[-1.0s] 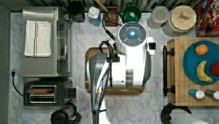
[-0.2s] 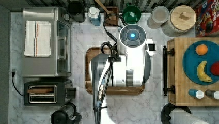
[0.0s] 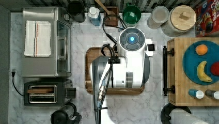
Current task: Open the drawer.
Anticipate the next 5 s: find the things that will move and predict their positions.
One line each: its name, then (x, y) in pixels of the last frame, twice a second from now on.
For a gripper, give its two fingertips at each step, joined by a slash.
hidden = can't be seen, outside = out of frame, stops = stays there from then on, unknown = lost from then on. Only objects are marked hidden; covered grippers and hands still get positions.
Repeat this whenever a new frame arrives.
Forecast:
gripper: (135, 62)/(122, 51) (142, 65)/(127, 58) (156, 66)/(140, 63) (170, 67)/(154, 64) (178, 61)/(161, 59) (177, 61)/(161, 60) (174, 64)/(158, 64) (173, 64)/(158, 63) (170, 66)/(155, 64) (169, 66)/(155, 64) (168, 66)/(153, 64)

